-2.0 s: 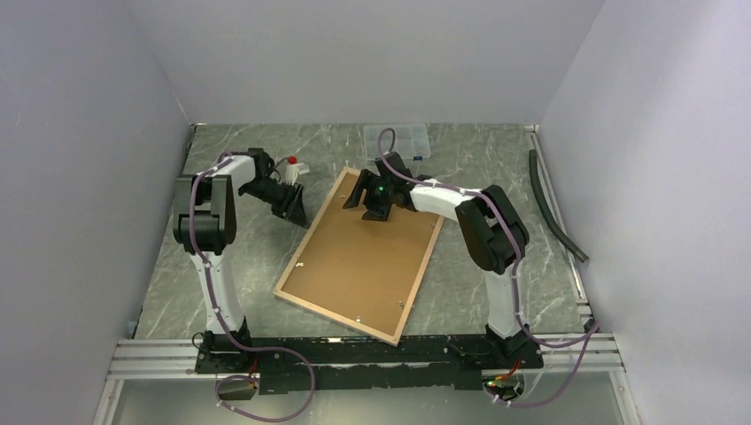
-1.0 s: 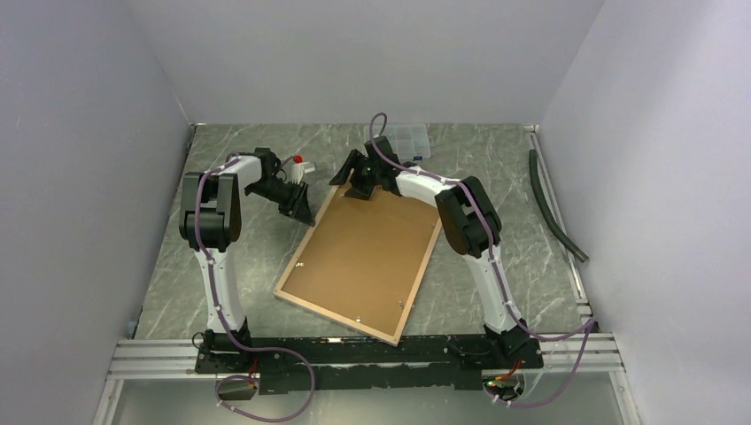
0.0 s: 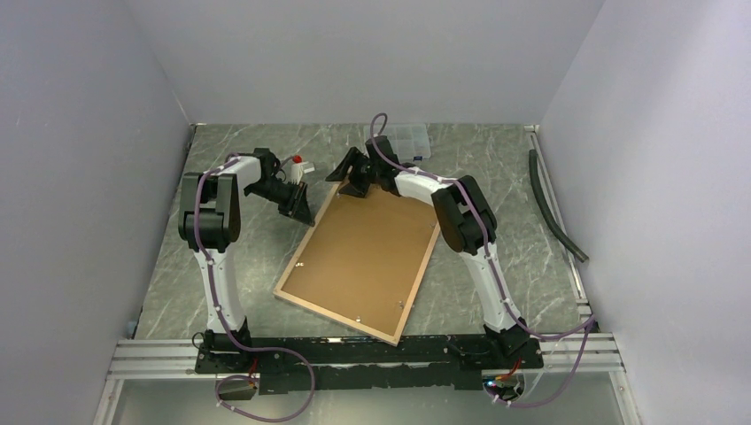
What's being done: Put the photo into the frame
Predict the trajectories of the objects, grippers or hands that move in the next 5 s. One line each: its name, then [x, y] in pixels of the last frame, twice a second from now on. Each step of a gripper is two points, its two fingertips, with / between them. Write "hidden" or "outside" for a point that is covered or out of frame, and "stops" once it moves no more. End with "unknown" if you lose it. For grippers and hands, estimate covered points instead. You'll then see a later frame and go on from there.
wooden picture frame with brown backing: [365, 251] [365, 251] [365, 251] [364, 252] [363, 254] [363, 254] [353, 251] [342, 248] [331, 245] [320, 241] [322, 241]
robot's left gripper: [313, 224]/[314, 224] [313, 224]/[314, 224] [313, 224]/[314, 224] [311, 225]/[313, 225] [293, 223]/[296, 224] [286, 249]/[290, 253] [284, 254]/[287, 259] [273, 265]/[276, 271] [274, 270]/[276, 275] [236, 193]/[242, 195] [235, 199]/[241, 200]
robot's right gripper: [329, 179]/[341, 190] [333, 180]/[347, 190] [325, 184]/[339, 193] [323, 185]/[336, 194] [322, 187]/[343, 198] [421, 191]/[446, 207] [412, 213]/[436, 229] [369, 192]/[394, 203] [330, 179]/[356, 183] [378, 244]/[406, 249] [380, 264]/[403, 279]

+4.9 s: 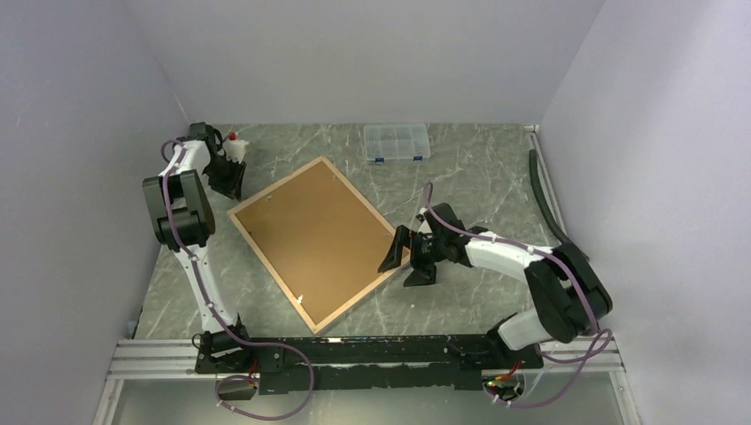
wooden picture frame with brown backing: [319, 241] [345, 243] [382, 248] stops
robot's left gripper: [233, 197]/[240, 198] [259, 223]/[263, 225] [284, 240]/[287, 241] [293, 245]/[297, 245] [296, 249]/[299, 249] [298, 250]/[300, 250] [299, 251]/[300, 250] [299, 251]/[300, 250] [299, 251]/[300, 250] [285, 245]/[288, 246] [289, 264]/[291, 266]
robot's right gripper: [380, 269]/[403, 283] [409, 213]/[427, 232] [424, 189]/[445, 207] [335, 233]/[355, 235] [307, 241]/[324, 243] [299, 247]/[315, 248] [296, 248]/[311, 249] [294, 249]/[309, 249] [294, 248]/[309, 248] [371, 189]/[393, 198] [448, 210]/[471, 229]

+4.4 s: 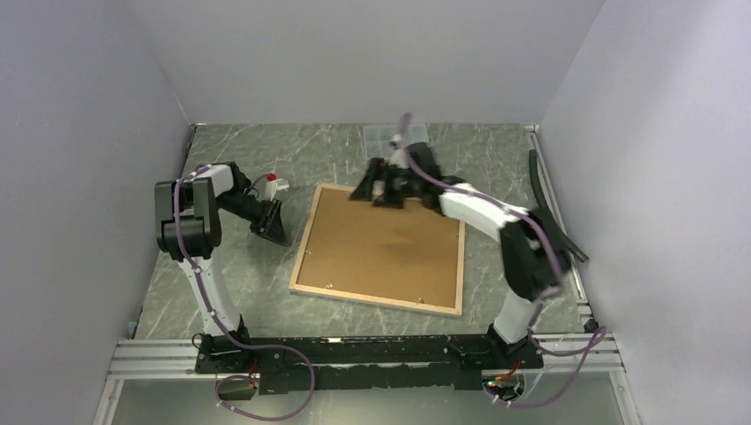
wooden picture frame with brown backing: [383, 248] [378, 248] [374, 248] [370, 248] [368, 248] [368, 249] [363, 256] [362, 257] [363, 255] [362, 252] [360, 247]
robot's left gripper: [286, 244]/[289, 244] [288, 263]/[291, 265] [291, 274]/[294, 277] [296, 293]/[298, 297] [273, 210]/[277, 213] [285, 205]/[289, 205] [291, 235]/[293, 236] [285, 263]/[287, 264] [292, 245]/[294, 246] [279, 261]/[281, 262] [279, 264]/[281, 265]
robot's right gripper: [350, 198]/[372, 204] [449, 208]/[473, 227] [435, 204]/[458, 222] [410, 182]/[434, 197] [420, 201]/[445, 216] [420, 259]/[445, 276] [416, 268]/[441, 286] [405, 221]/[429, 237] [404, 204]/[427, 220] [408, 235]/[432, 251] [393, 197]/[415, 213]

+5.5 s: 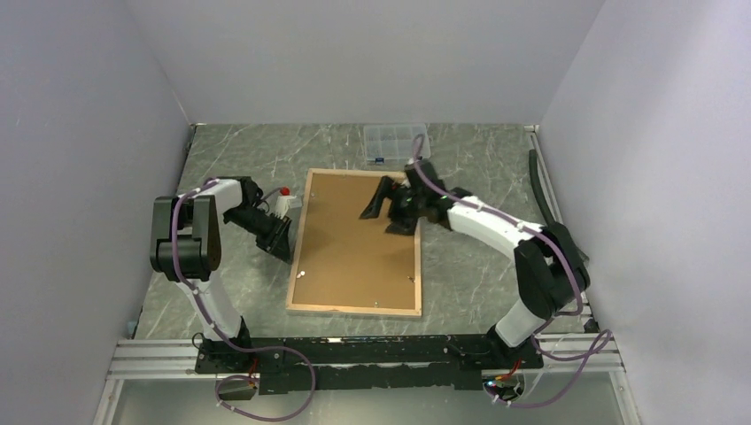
robot's left gripper: [290, 261]/[292, 262] [288, 249]/[291, 250] [291, 251]/[294, 252] [293, 253]/[295, 254] [293, 253]/[293, 253] [295, 254]/[295, 254] [296, 254]/[296, 254] [296, 254]/[296, 254] [296, 254]/[296, 254] [294, 241]/[295, 241] [297, 221]/[299, 221]
robot's right gripper: [362, 217]/[385, 230] [302, 265]/[327, 277] [287, 267]/[309, 278] [282, 264]/[302, 275] [280, 263]/[299, 274] [272, 269]/[288, 273] [280, 278]/[298, 279] [289, 283]/[306, 282] [284, 276]/[299, 275] [303, 239]/[319, 241] [318, 201]/[332, 206]

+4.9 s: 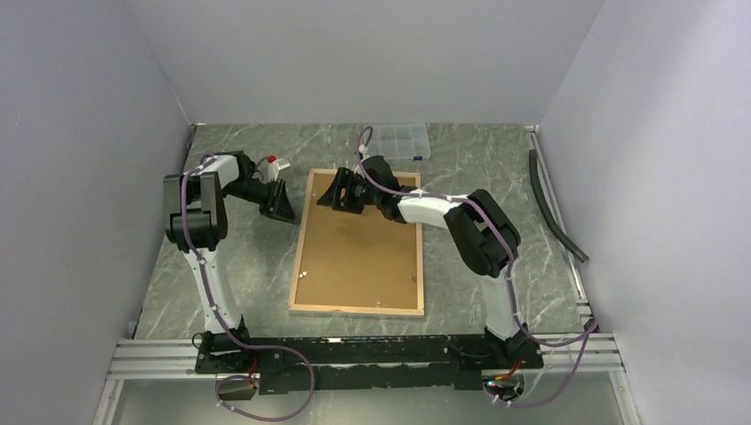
robot's left gripper: [297, 221]/[299, 221] [302, 221]/[303, 220] [302, 221]/[303, 220] [303, 221]/[303, 220] [302, 220]/[302, 220] [285, 207]/[291, 205] [248, 197]/[268, 197] [225, 200]/[252, 201] [246, 233]/[267, 240] [248, 239]/[268, 250] [249, 238]/[269, 250]
robot's right gripper: [318, 203]/[332, 207] [315, 186]/[328, 191] [308, 186]/[320, 190] [302, 190]/[314, 193] [300, 191]/[315, 194] [323, 222]/[343, 207] [334, 302]/[351, 275] [333, 311]/[345, 286] [332, 318]/[343, 294] [338, 312]/[344, 298] [346, 311]/[347, 307]

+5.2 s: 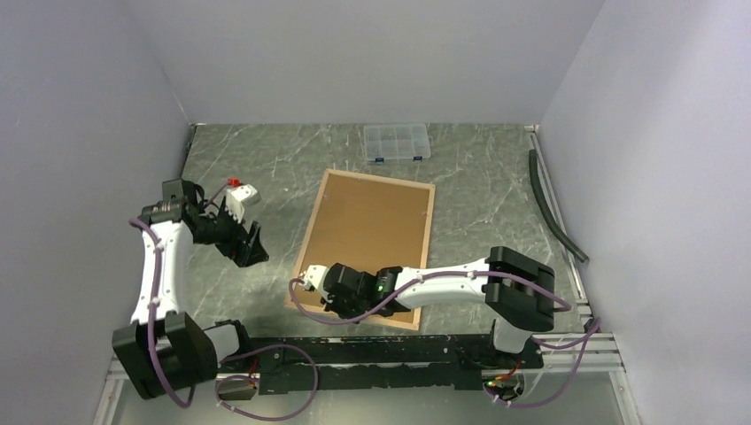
wooden picture frame with brown backing: [366, 247] [363, 241] [357, 235] [357, 235] [357, 235] [357, 235] [354, 231] [354, 229] [351, 223] stops
robot's left gripper: [250, 238]/[268, 256] [255, 234]/[264, 272] [265, 250]/[268, 289] [270, 258]/[271, 295] [274, 262]/[272, 296] [277, 265]/[275, 297] [286, 261]/[281, 291] [293, 246]/[290, 260] [290, 245]/[288, 253] [286, 245]/[285, 254] [284, 233]/[282, 257]
robot's right gripper: [343, 311]/[343, 310] [307, 258]/[307, 258] [319, 293]/[325, 283] [322, 308]/[330, 294] [322, 301]/[326, 294] [322, 297]/[324, 293] [317, 290]/[320, 286] [316, 285]/[319, 281] [318, 284]/[334, 247] [334, 303]/[343, 266] [335, 272]/[341, 254]

